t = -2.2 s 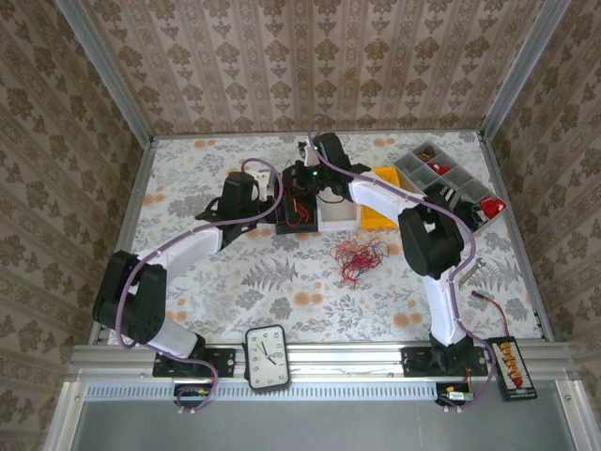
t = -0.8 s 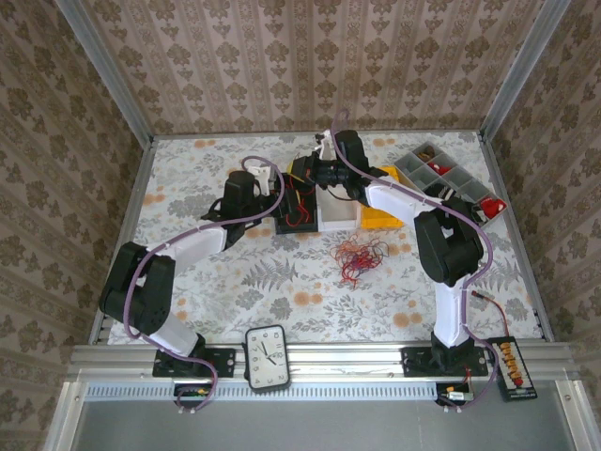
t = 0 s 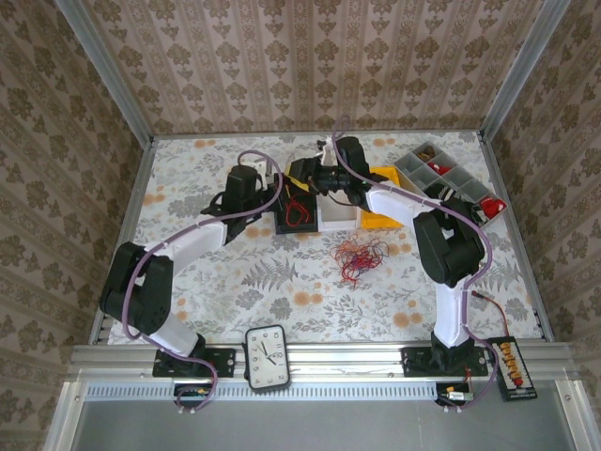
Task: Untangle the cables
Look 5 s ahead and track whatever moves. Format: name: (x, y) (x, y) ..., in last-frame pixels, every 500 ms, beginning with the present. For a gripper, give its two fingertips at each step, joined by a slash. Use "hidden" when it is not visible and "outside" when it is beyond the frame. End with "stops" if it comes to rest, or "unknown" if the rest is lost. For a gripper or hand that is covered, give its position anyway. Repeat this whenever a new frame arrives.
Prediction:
robot's left gripper: (286, 191)/(286, 190) (279, 200)/(279, 200) (288, 212)/(288, 212) (294, 203)/(295, 202) (293, 206)/(293, 206) (292, 204)/(297, 203) (286, 188)/(300, 186) (269, 147)/(287, 144) (276, 160)/(289, 158) (282, 163)/(289, 162) (292, 168)/(292, 168)
robot's right gripper: (286, 172)/(292, 178) (324, 167)/(333, 175) (337, 174)/(348, 180) (342, 175)/(353, 181) (347, 180)/(360, 186) (349, 180)/(361, 186) (349, 180)/(361, 185) (348, 180)/(361, 186) (349, 184)/(362, 189) stops

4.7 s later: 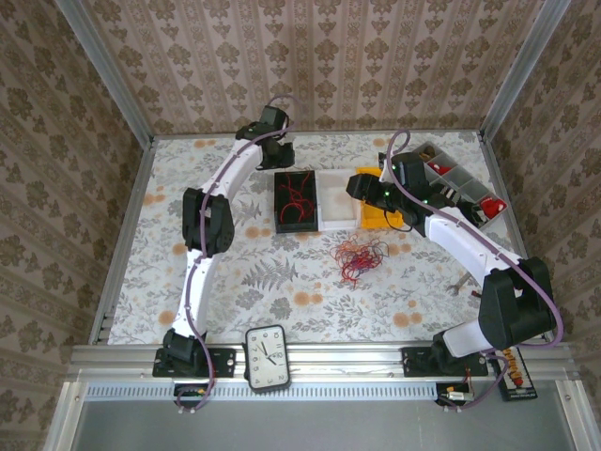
red cable: (357, 263) (357, 263) (357, 263) (357, 263) (357, 263) (357, 263) (357, 263) (357, 263) (357, 262) (359, 260) (349, 253)
robot's left gripper: (284, 163)/(287, 162) (294, 177)/(294, 177) (286, 182)/(287, 182) (297, 203)/(298, 203) (293, 204)/(293, 204) (284, 192)/(288, 192) (278, 167)/(301, 172) (312, 205)/(334, 218) (339, 239)/(351, 263) (355, 250)/(360, 262) (345, 247)/(345, 247)
robot's right gripper: (349, 185)/(362, 190) (350, 190)/(362, 195) (350, 191)/(363, 196) (350, 192)/(363, 197) (352, 192)/(365, 197) (353, 191)/(366, 196) (359, 199)/(372, 204) (392, 227)/(403, 239) (387, 241)/(398, 254) (387, 242)/(397, 255) (364, 232)/(377, 240)

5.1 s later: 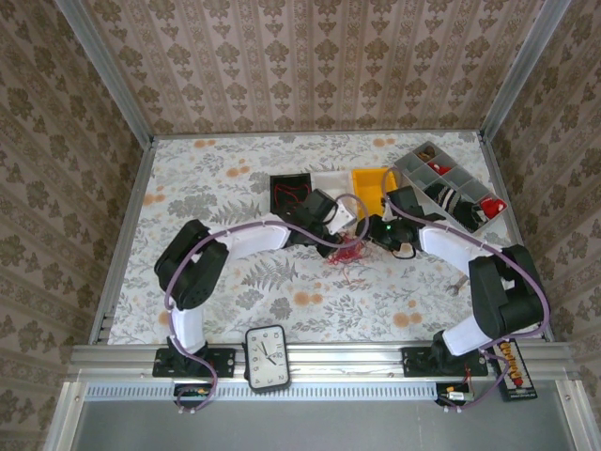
red cable: (347, 252) (333, 249) (332, 250) (333, 251) (334, 250) (334, 250) (331, 248) (325, 241) (316, 230) (292, 229) (322, 242)
orange cable: (350, 255) (340, 251) (339, 251) (339, 251) (340, 251) (341, 252) (341, 252) (342, 251) (343, 250) (298, 249) (322, 254)
dark purple cable: (352, 250) (341, 248) (340, 248) (341, 249) (342, 248) (342, 248) (341, 249) (339, 246) (337, 241) (303, 242) (333, 254)
robot's left gripper: (339, 243)/(339, 243) (328, 237)/(331, 240) (317, 236)/(327, 244) (324, 251)/(330, 256) (328, 250)/(329, 251) (328, 247)/(330, 249) (320, 245)/(320, 245) (299, 234)/(299, 234) (273, 202)/(273, 202) (259, 186)/(260, 186) (317, 210)/(318, 210)
robot's right gripper: (358, 233)/(371, 239) (338, 249)/(349, 250) (343, 252)/(348, 252) (344, 252)/(348, 253) (346, 249)/(350, 250) (346, 251)/(350, 251) (349, 252)/(353, 252) (362, 250)/(365, 251) (367, 252)/(371, 253) (369, 253)/(374, 254) (344, 236)/(358, 234)

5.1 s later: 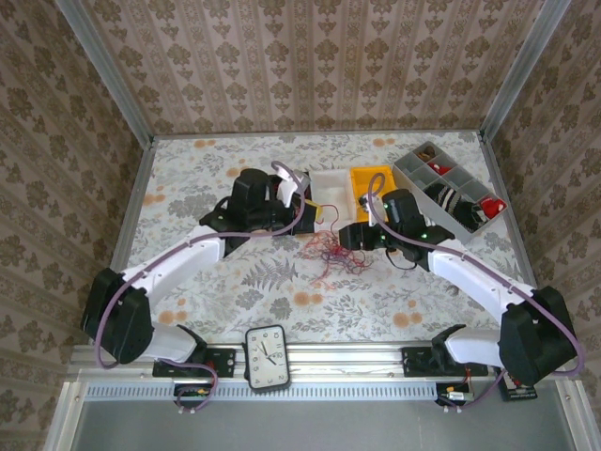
red cable: (332, 245) (336, 244) (345, 241) (360, 242) (360, 243) (360, 245) (359, 246) (359, 247) (357, 246) (352, 242) (347, 239)
orange cable: (332, 256) (336, 256) (347, 254) (370, 257) (368, 257) (368, 257) (368, 257) (367, 257) (365, 257) (359, 256) (353, 254)
dark purple cable: (343, 256) (347, 256) (358, 253) (380, 256) (379, 256) (379, 257) (380, 258) (381, 259) (378, 258) (371, 254) (364, 250)
robot's left gripper: (320, 210)/(320, 210) (325, 206)/(326, 206) (287, 201)/(287, 201) (259, 193)/(259, 193) (321, 204)/(332, 208) (338, 209)/(345, 214) (341, 217)/(341, 218) (339, 219)/(339, 219) (321, 217)/(322, 217) (312, 209)/(313, 209) (322, 203)/(322, 203)
robot's right gripper: (339, 235)/(353, 233) (340, 243)/(352, 242) (355, 240)/(357, 240) (387, 257)/(389, 257) (380, 257)/(381, 257) (378, 258)/(380, 258) (374, 253)/(387, 254) (376, 250)/(387, 251) (381, 247)/(382, 247) (377, 244)/(388, 246) (349, 249)/(362, 247)

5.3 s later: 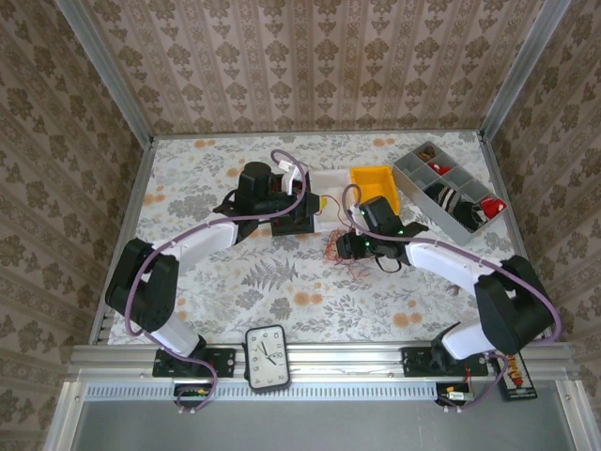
red cable: (344, 237) (352, 220) (350, 213) (340, 236) (334, 253) (327, 251) (299, 220) (275, 203) (250, 186) (236, 174) (266, 182)
dark purple cable: (360, 248) (364, 240) (365, 240) (354, 250) (347, 259) (343, 259) (339, 244) (346, 246) (353, 252) (350, 259) (350, 260)
robot's left gripper: (325, 201)/(325, 201) (321, 198)/(321, 198) (306, 178)/(306, 178) (305, 198)/(305, 198) (303, 232)/(303, 232) (291, 236)/(291, 236) (243, 192)/(243, 192) (211, 175)/(211, 175) (171, 153)/(171, 153) (146, 133)/(147, 133) (166, 118)/(166, 118)
robot's right gripper: (339, 247)/(350, 245) (346, 240)/(359, 239) (371, 244)/(383, 247) (375, 247)/(390, 251) (356, 254)/(372, 254) (349, 249)/(362, 249) (364, 251)/(365, 251) (371, 252)/(372, 252) (373, 254)/(374, 254) (373, 254)/(374, 254) (368, 256)/(378, 258)

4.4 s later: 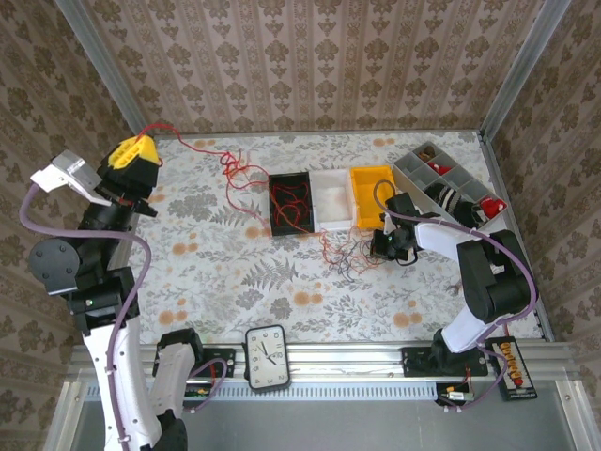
red cable: (230, 172) (260, 180) (289, 188) (299, 188) (300, 186) (298, 184) (293, 183) (313, 184) (314, 185) (313, 187) (303, 189)
orange cable: (347, 249) (348, 250) (348, 252) (352, 252) (353, 252) (355, 251) (362, 250) stops
robot's left gripper: (146, 137)/(146, 137) (151, 117)/(152, 117) (233, 139)/(233, 139) (259, 144)/(259, 144) (260, 141)/(260, 142) (247, 139)/(248, 139) (246, 132)/(246, 133) (265, 135)/(265, 135) (276, 143)/(276, 143) (277, 143)/(277, 143) (224, 133)/(224, 133)
robot's right gripper: (373, 254)/(374, 254) (372, 257)/(377, 259) (336, 232)/(350, 228) (311, 215)/(325, 207) (312, 202)/(319, 199) (357, 212)/(358, 212) (407, 248)/(417, 255) (350, 226)/(364, 224) (311, 209)/(325, 200) (313, 198)/(316, 196) (339, 214)/(340, 214)

